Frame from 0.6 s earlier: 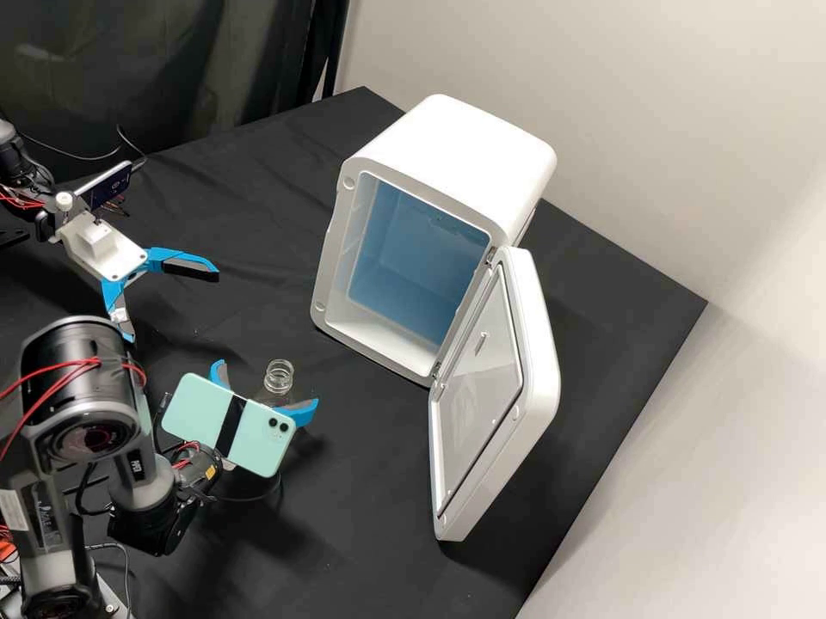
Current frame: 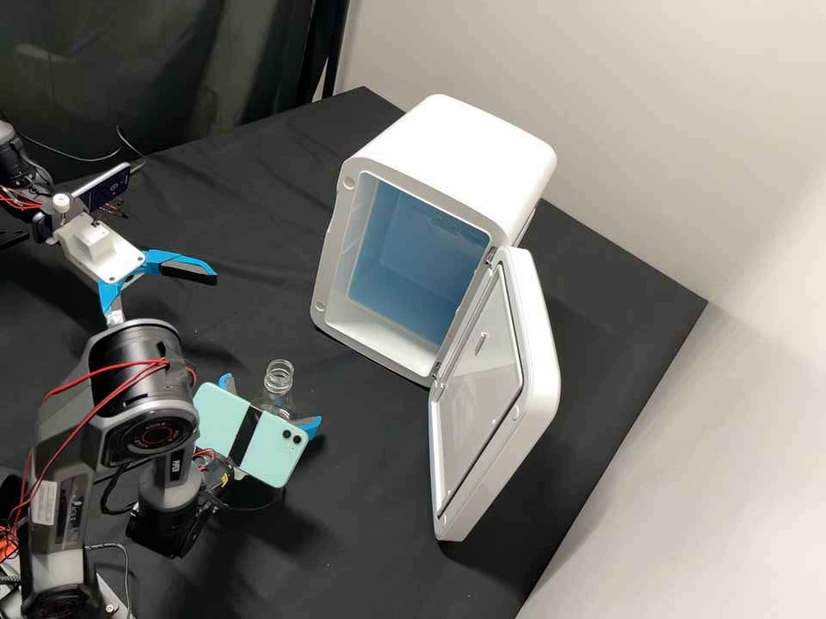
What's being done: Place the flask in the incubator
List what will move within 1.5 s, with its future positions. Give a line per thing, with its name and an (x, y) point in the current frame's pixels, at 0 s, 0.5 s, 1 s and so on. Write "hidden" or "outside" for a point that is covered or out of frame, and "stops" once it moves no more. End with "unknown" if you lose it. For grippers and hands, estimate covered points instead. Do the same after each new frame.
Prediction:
robot's right gripper: (276, 427) (291, 423) stops

